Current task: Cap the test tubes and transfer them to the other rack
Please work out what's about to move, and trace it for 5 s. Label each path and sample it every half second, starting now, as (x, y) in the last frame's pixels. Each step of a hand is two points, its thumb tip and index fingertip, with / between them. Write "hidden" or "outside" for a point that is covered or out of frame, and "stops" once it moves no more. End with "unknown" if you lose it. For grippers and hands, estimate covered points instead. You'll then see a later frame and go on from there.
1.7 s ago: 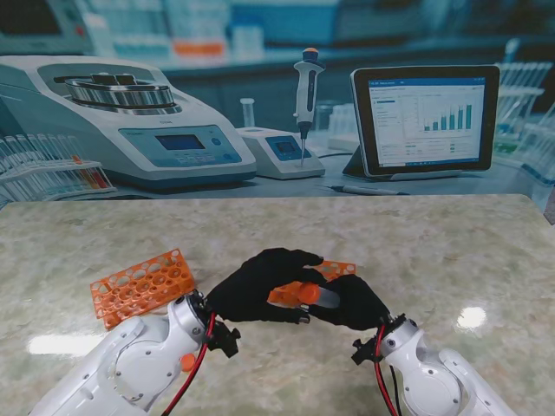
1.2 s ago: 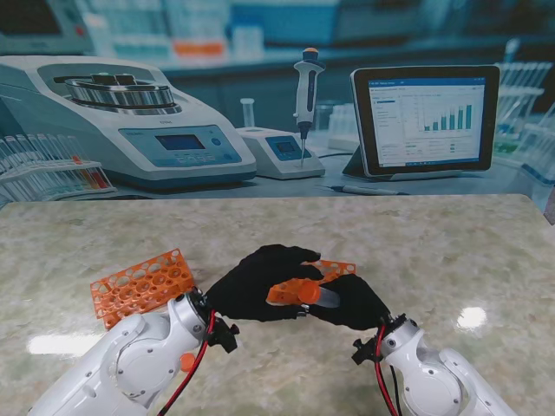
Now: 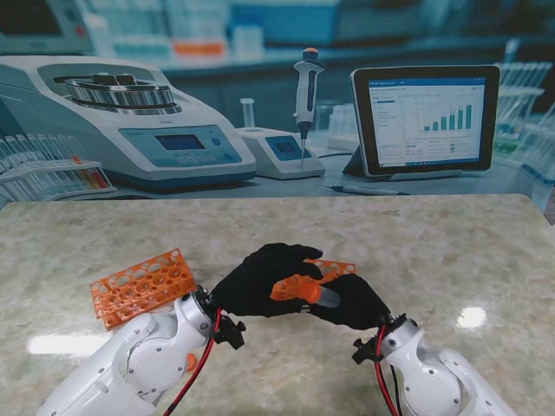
left black-gloved robot hand: (306, 305)/(322, 277) (308, 305)/(322, 279) (310, 304)/(323, 280) (309, 304)/(325, 283) (305, 301)/(330, 289) (300, 295)/(332, 294) (298, 293)/(330, 294) (297, 294)/(328, 293) (297, 303)/(326, 293) (304, 312)/(329, 291) (306, 307)/(327, 280)

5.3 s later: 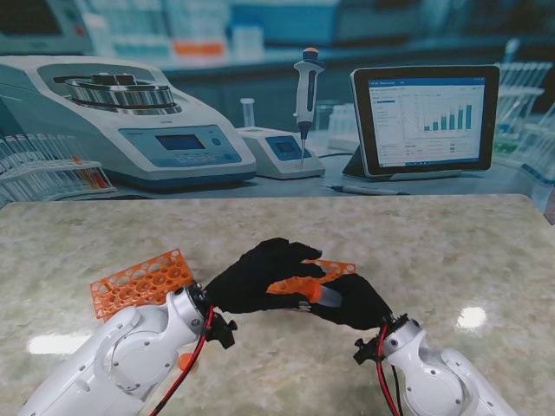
left black-gloved robot hand: (306, 303)/(324, 275) (305, 305)/(319, 270) (307, 304)/(319, 272) (308, 303)/(320, 274) (308, 301)/(323, 277) (307, 298)/(326, 280) (299, 291)/(329, 292) (294, 283)/(325, 281) (299, 292)/(322, 277) (305, 305)/(320, 275) (307, 305)/(319, 277)

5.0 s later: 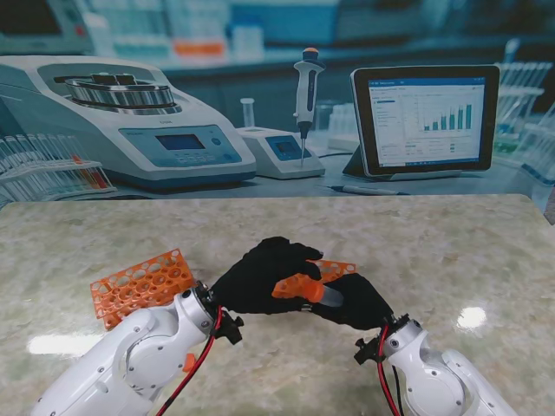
left black-gloved robot hand: (307, 305)/(319, 277) (310, 302)/(321, 278) (310, 301)/(323, 278) (310, 301)/(327, 280) (307, 299)/(329, 281) (299, 290)/(332, 293) (304, 293)/(331, 290) (307, 301)/(326, 282) (308, 305)/(320, 276) stops

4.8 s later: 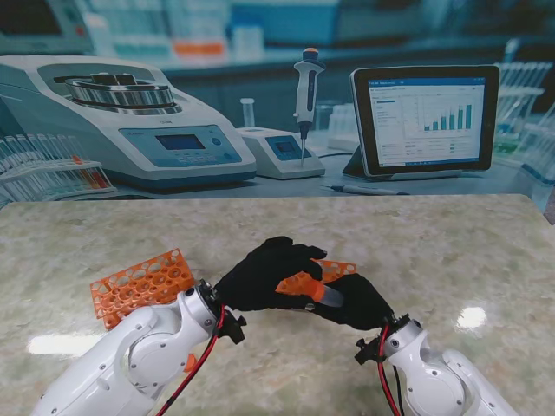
left black-gloved robot hand: (312, 304)/(321, 278) (312, 304)/(322, 279) (310, 302)/(325, 283) (305, 301)/(324, 299) (304, 301)/(323, 300) (306, 305)/(323, 282) (308, 308)/(323, 272) (308, 308)/(321, 276) (309, 304)/(320, 279) stops

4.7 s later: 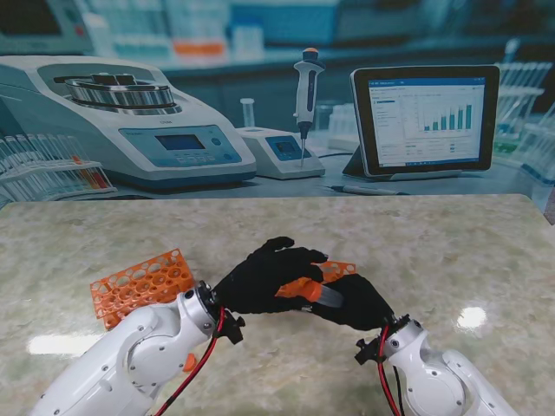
left black-gloved robot hand: (306, 302)/(322, 281) (304, 303)/(322, 284) (302, 303)/(323, 288) (296, 302)/(320, 303) (304, 309)/(325, 314) (312, 313)/(332, 311) (316, 312)/(333, 307) (321, 315)/(331, 310) (323, 316)/(330, 309) (323, 313)/(331, 305) (322, 310)/(330, 301)
right black-gloved robot hand: (304, 308)/(317, 288) (303, 309)/(317, 289) (302, 310)/(316, 290) (303, 309)/(316, 289) (305, 309)/(317, 289) (309, 310)/(318, 289) (312, 312)/(320, 291) (311, 316)/(321, 295) (308, 319)/(319, 299) (303, 321)/(315, 301) (299, 322)/(308, 305)

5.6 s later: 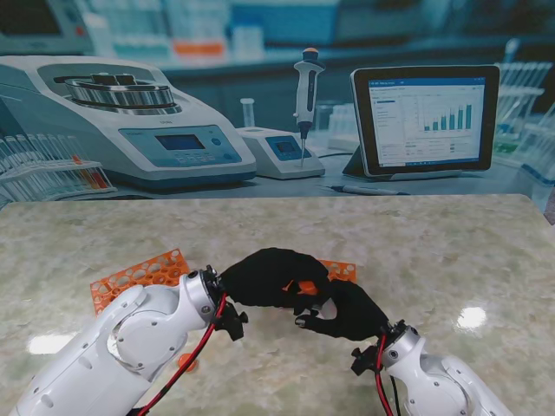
clear test tube with orange cap: (320, 301) (315, 296) (306, 291) (286, 286) (262, 280) (244, 278) (226, 277) (215, 277) (199, 276) (180, 274) (164, 276)
left black-gloved robot hand: (318, 304)/(328, 296) (313, 299)/(322, 290) (303, 294)/(312, 285) (283, 288)/(291, 279) (260, 280)/(267, 273) (243, 279)/(250, 270) (226, 279)/(232, 270) (216, 278)/(221, 270) (200, 277)/(206, 269) (181, 275)/(186, 267) (166, 275)/(171, 267)
right black-gloved robot hand: (297, 322)/(297, 311) (299, 321)/(298, 309) (301, 319)/(300, 307) (303, 318)/(301, 305) (304, 318)/(301, 304) (302, 306)/(296, 293) (301, 289)/(294, 278) (295, 279)/(289, 269) (294, 272)/(287, 264) (298, 272)/(292, 263) (301, 274)/(295, 265)

